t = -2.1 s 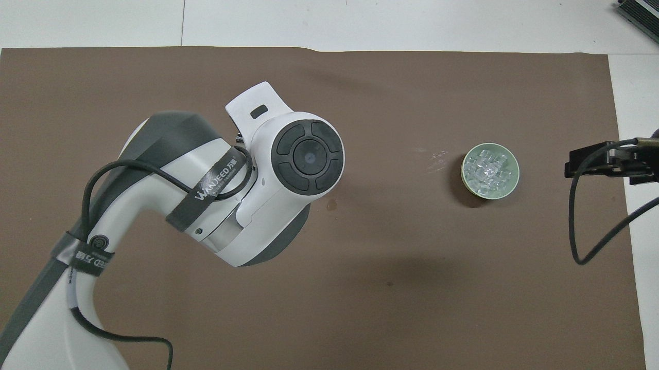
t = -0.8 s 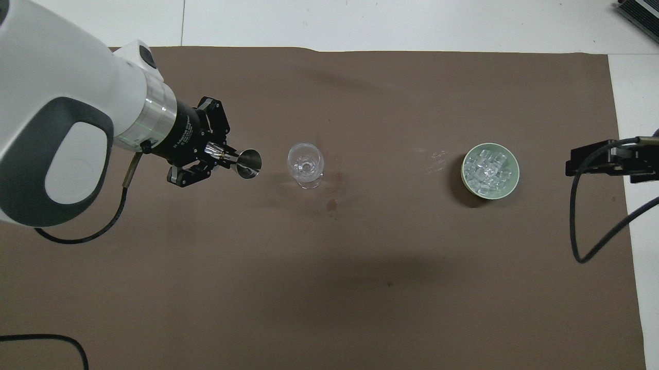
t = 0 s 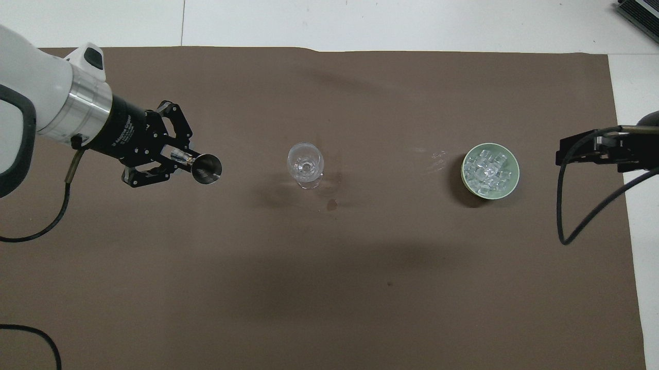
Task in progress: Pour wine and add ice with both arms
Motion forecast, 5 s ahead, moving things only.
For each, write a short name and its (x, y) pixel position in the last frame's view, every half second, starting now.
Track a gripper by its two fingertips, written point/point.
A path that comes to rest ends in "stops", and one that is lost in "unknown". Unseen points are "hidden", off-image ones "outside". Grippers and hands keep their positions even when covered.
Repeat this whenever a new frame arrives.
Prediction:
metal jigger: (197, 164) (168, 190) (148, 194) (142, 194) (148, 193) (152, 195) (154, 197) (157, 200) stops
robot's left gripper: (182, 166)/(177, 177) (177, 183)/(171, 193) (157, 188)/(152, 198) (153, 190)/(149, 199) (161, 188)/(158, 197) (162, 192)/(159, 201) (161, 195)/(159, 204) (164, 197)/(161, 206) stops
robot's right gripper: (599, 153)/(544, 147) (549, 148)/(503, 145) (520, 155)/(480, 154) (508, 168)/(471, 169) (505, 170)/(471, 172) (492, 171)/(480, 172) (493, 169)/(480, 170) (501, 161)/(488, 162) (513, 151)/(499, 153) (528, 154)/(512, 155) (539, 163)/(522, 165)

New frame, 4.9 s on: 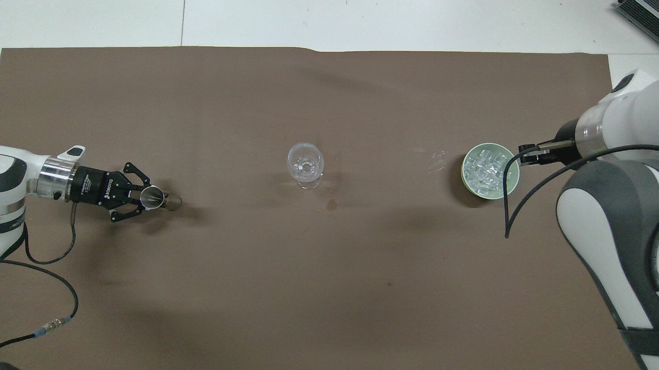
robot's left gripper: (167, 196)/(165, 204) (166, 193)/(164, 201) (166, 193)/(164, 201) (166, 190)/(162, 204) (164, 182)/(157, 211) (164, 185)/(158, 209) (163, 184)/(157, 209) (163, 184)/(157, 209) stops
robot's right gripper: (537, 158)/(521, 160) (541, 169)/(525, 171) (533, 170)/(517, 171) (502, 170)/(485, 173) (434, 172)/(417, 174) (365, 168)/(348, 169) (328, 163)/(312, 163) (315, 158)/(299, 158) (312, 158)/(296, 158) stops

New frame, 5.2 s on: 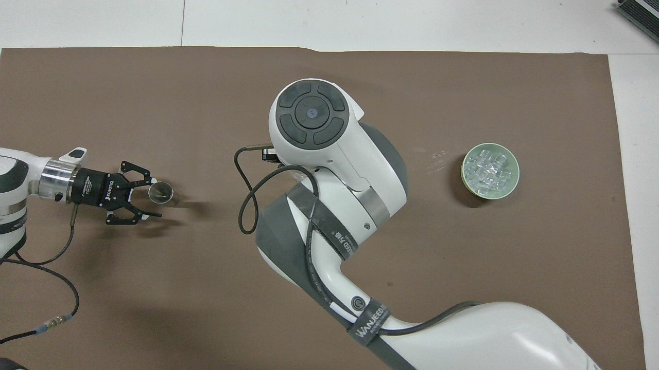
metal jigger: (163, 194) (164, 195) (169, 202) (161, 198) (152, 193) (150, 191) (146, 191) (137, 191) stops
robot's left gripper: (167, 188)/(160, 214) (169, 190)/(163, 212) (168, 197)/(166, 205) (156, 194)/(154, 202) (150, 189)/(149, 197) (149, 188)/(148, 196) (146, 188)/(145, 196) (143, 187)/(142, 199) (140, 181)/(138, 205) (128, 165)/(122, 203) (117, 151)/(105, 190)
robot's right gripper: (314, 159)/(291, 159) (333, 150)/(286, 149) (382, 145)/(332, 141) (395, 145)/(344, 140) (426, 141)/(374, 132) (443, 135)/(391, 125) (459, 135)/(406, 126) (493, 134)/(438, 128) (524, 139)/(468, 131) (594, 152)/(532, 144) (646, 162)/(581, 157)

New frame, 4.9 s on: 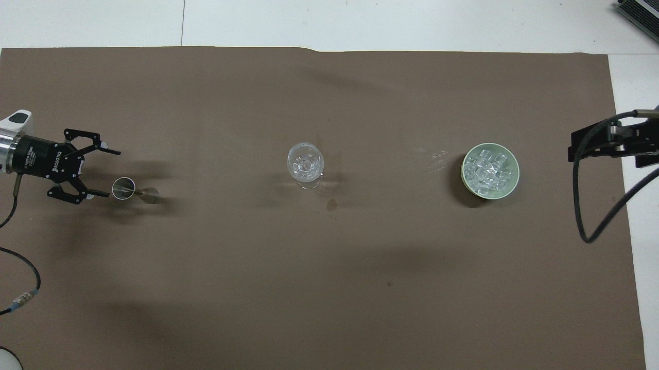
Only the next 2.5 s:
robot's left gripper: (120, 156)/(110, 194) (118, 135)/(100, 173) (115, 127)/(85, 162) (67, 137)/(21, 161) (51, 169)/outside (58, 184)/outside
robot's right gripper: (636, 159)/(572, 154) (646, 172)/(581, 167) (639, 183)/(575, 180) (632, 184)/(570, 181) stops

